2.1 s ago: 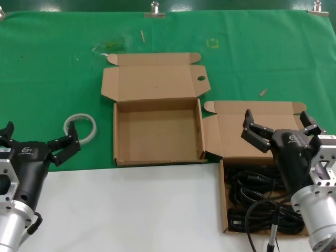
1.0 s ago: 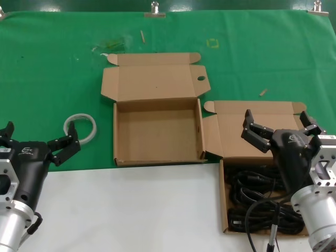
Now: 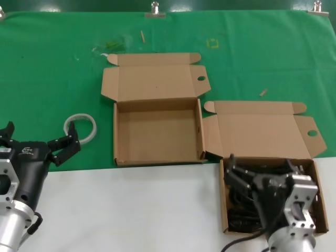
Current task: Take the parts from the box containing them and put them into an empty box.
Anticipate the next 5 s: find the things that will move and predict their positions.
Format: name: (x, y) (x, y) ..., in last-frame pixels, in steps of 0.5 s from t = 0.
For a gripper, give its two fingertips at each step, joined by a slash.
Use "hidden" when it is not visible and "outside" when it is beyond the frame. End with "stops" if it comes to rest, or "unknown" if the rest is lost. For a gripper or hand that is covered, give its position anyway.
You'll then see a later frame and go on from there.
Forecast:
bundled black power cable: (271, 204) (271, 204) (271, 204) (271, 204) (271, 204) (271, 204) (271, 204) (271, 204) (274, 201) (276, 198) (280, 197)
robot's right gripper: (234, 157)/(286, 162) (246, 181)/(300, 184) (243, 201)/(298, 205) (255, 224)/(312, 225) (282, 231)/outside (290, 219)/outside (284, 213)/outside (275, 210)/(326, 194) (268, 208)/(319, 192) (265, 204)/(311, 189) (267, 203)/(304, 191)

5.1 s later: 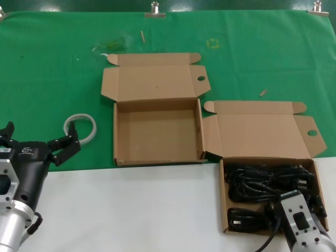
bundled black power cable: (280, 196) (285, 191) (289, 183) (266, 164) (206, 133) (146, 102) (148, 109) (148, 119) (148, 128) stops
robot's right gripper: (269, 202)/(301, 192) (275, 199)/(294, 193) (279, 190)/(290, 186) (268, 160)/(277, 158) (200, 115)/(208, 111) (141, 108)/(148, 104) (144, 114)/(152, 110) (146, 120)/(165, 110) (195, 130)/(229, 119) (223, 138)/(273, 130) (237, 123)/(293, 120)

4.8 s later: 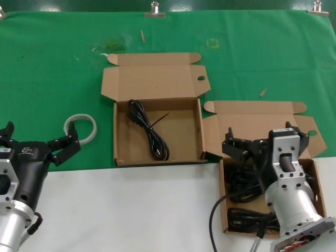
robot's right gripper: (231, 129)/(286, 124) (244, 115)/(301, 115) (252, 107)/(308, 109) (253, 106)/(309, 108) (251, 110)/(304, 112) stops

